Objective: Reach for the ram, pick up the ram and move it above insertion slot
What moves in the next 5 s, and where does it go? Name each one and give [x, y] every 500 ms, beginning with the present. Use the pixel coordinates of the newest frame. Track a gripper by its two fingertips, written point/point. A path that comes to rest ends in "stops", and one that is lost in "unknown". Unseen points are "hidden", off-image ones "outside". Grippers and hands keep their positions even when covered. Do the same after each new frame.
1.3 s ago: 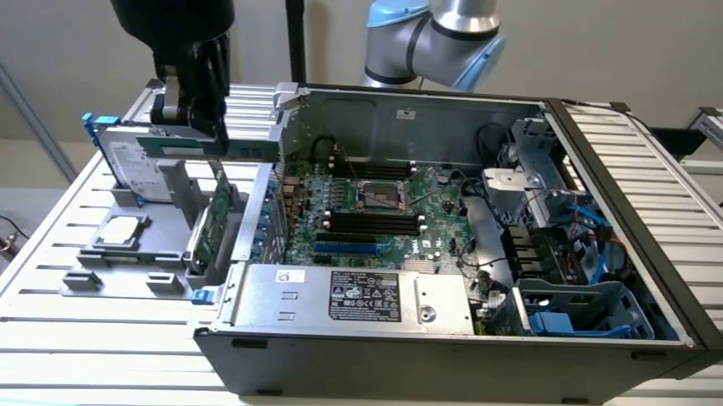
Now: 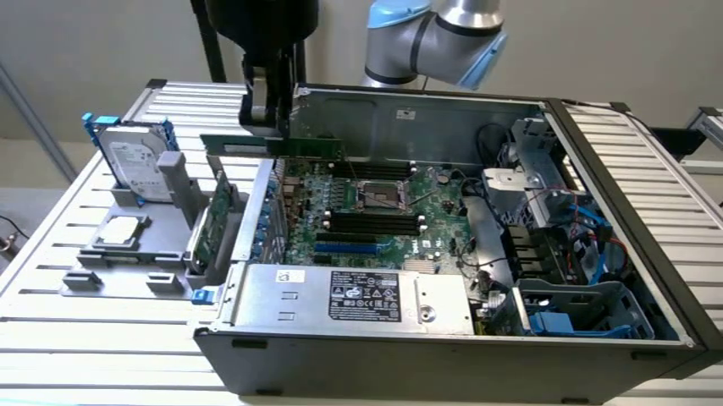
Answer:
green RAM stick: [272, 147] [295, 146] [314, 142] [330, 135] [342, 129] [350, 127] [356, 127] [362, 128] [368, 128] stops
gripper: [290, 145]/[290, 148] [314, 146]/[314, 148] [335, 143]/[335, 145] [348, 135]/[348, 138] [359, 129]/[359, 131] [368, 124]/[368, 127] [375, 124]/[376, 126] [381, 127]/[381, 129] [384, 130]/[384, 132] stops

